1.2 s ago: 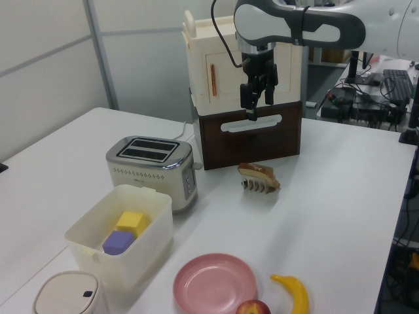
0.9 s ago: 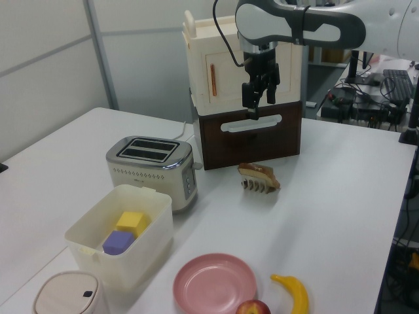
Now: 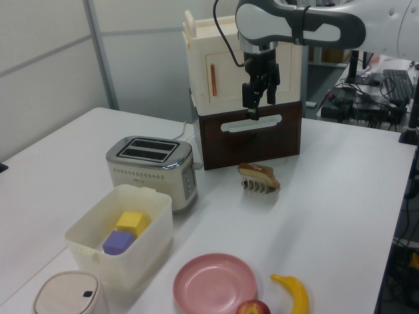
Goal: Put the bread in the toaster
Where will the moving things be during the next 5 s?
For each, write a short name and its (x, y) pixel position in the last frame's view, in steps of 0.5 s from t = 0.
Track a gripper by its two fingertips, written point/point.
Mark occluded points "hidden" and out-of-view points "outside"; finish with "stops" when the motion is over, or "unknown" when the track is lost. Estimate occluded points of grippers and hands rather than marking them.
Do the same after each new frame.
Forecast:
slice of bread: (259, 177) (259, 177) (259, 177) (259, 177) (259, 178) (259, 174) (256, 156) (233, 133) (194, 114) (160, 112) (159, 126)
gripper: (271, 104)/(255, 119) (273, 115)/(258, 130) (265, 135)/(250, 150) (260, 151)/(246, 167) (258, 161)/(248, 173) (255, 166)/(253, 168) (252, 141)/(251, 142) (238, 125)/(237, 126) (200, 101)/(199, 102) (168, 102)/(167, 102) (166, 119)/(165, 119)

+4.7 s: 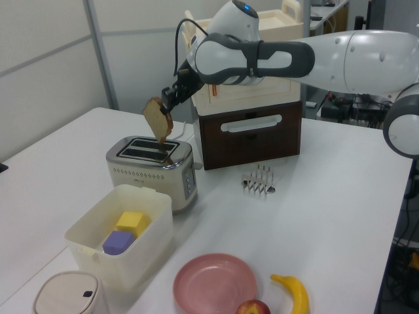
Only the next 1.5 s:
slice of bread: (158, 120) (159, 130) (160, 133) (151, 143)
gripper: (165, 111)/(163, 112) (168, 124)/(166, 125) (170, 129)/(167, 130) (181, 116)/(172, 119)

